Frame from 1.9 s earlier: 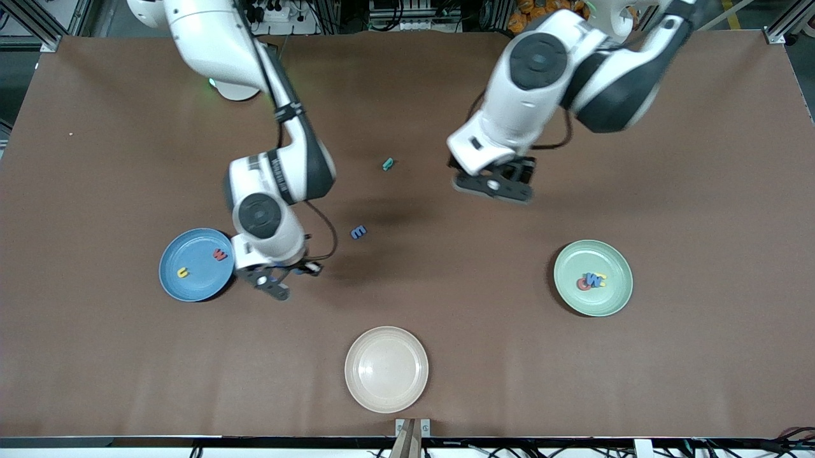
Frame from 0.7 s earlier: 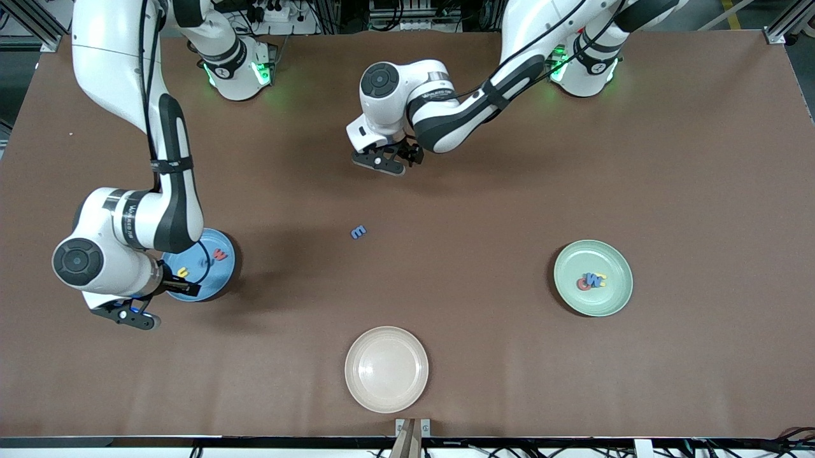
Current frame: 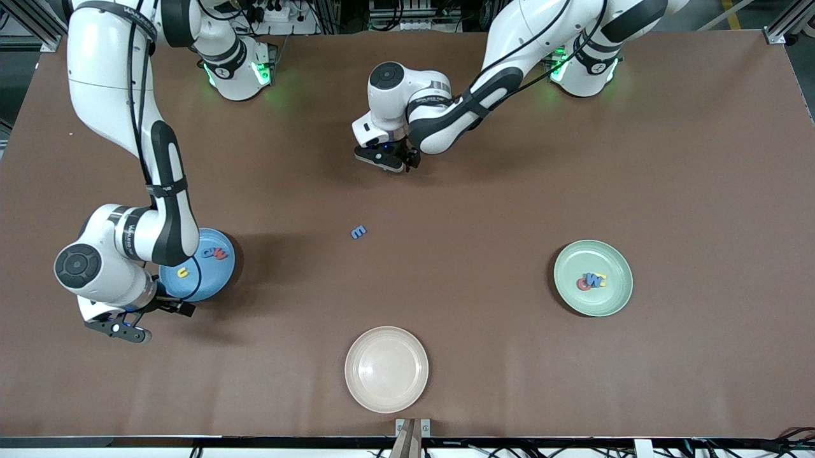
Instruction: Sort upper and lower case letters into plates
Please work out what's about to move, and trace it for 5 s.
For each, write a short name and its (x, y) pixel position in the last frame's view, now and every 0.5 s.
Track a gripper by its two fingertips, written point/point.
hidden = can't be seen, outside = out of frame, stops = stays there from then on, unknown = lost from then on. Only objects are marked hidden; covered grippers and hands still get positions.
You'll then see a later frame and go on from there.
robot's left gripper: (378, 159)/(406, 168) (380, 159)/(404, 167) (384, 163)/(403, 169) (383, 163)/(399, 168) (390, 167)/(392, 167) (412, 209)/(416, 209) (509, 269)/(513, 269) (571, 280)/(575, 280) (578, 281)/(599, 283) (595, 278)/(640, 277) (611, 249)/(658, 247)
robot's right gripper: (154, 301)/(188, 312) (156, 306)/(190, 317) (181, 311)/(217, 318) (227, 302)/(261, 312) (237, 292)/(269, 306) (282, 272)/(308, 294) (337, 237)/(358, 261) (335, 228)/(352, 253) (345, 218)/(362, 243) stops

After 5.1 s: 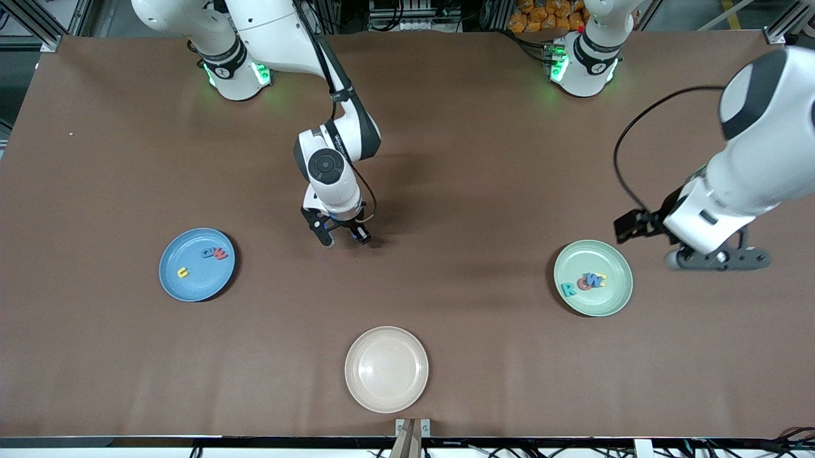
robot's left gripper: (621, 239)/(669, 239) (634, 196)/(685, 193) (667, 186)/(717, 183) (667, 182)/(717, 179) (665, 181)/(718, 179) (674, 179)/(729, 176) (679, 168)/(735, 165) (680, 168)/(736, 165) (680, 168)/(736, 165) (679, 163)/(735, 160) (678, 154)/(734, 152)
robot's right gripper: (353, 223)/(364, 239) (355, 230)/(360, 237) (297, 252)/(305, 258) (224, 257)/(233, 261) (183, 257)/(206, 265) (151, 258)/(185, 266) (166, 255)/(200, 259) (182, 238)/(217, 239) (178, 218)/(217, 216) (108, 171)/(157, 169) (80, 162)/(134, 158)

